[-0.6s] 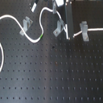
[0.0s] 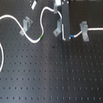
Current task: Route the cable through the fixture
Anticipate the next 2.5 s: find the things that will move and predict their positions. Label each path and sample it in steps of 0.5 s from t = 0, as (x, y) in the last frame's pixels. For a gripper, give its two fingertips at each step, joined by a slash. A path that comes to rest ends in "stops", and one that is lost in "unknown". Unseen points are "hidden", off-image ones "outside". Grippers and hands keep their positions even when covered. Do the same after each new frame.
white cable: (42, 27) (46, 28) (46, 28) (46, 28) (46, 28) (46, 28)
robot gripper: (56, 14)/(56, 12) (62, 13)/(62, 12) (62, 13)/(62, 12) (60, 13)/(61, 11) (59, 13)/(60, 11) (57, 14)/(58, 13)

